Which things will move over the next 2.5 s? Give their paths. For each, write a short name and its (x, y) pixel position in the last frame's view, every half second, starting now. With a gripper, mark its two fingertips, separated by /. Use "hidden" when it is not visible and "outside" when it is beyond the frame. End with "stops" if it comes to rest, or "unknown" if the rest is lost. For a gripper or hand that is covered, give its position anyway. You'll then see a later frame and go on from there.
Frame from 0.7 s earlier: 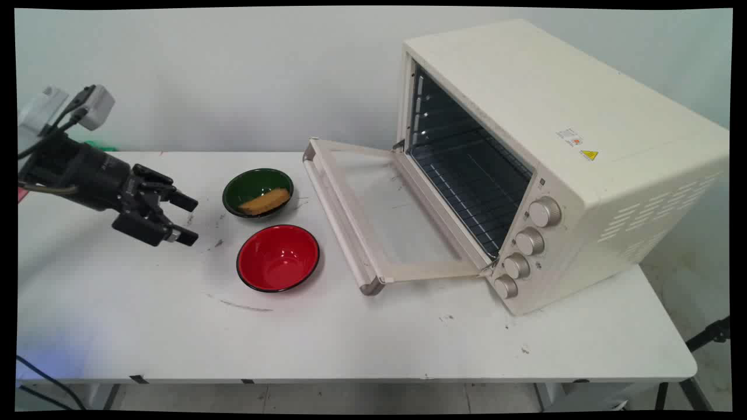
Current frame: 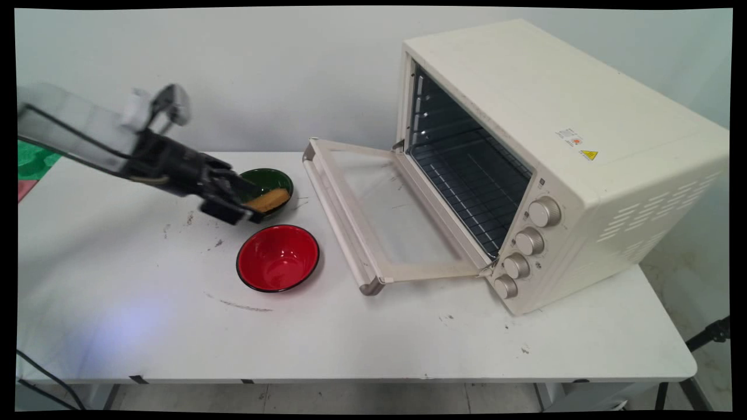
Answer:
glass oven door: (390, 212) (390, 212) (390, 212) (398, 201) (427, 178) (456, 160)
robot gripper: (261, 218)/(257, 191) (304, 224)/(293, 195) (325, 224)/(314, 199) (340, 201)/(331, 181) (355, 158)/(345, 145) (363, 126)/(353, 118)

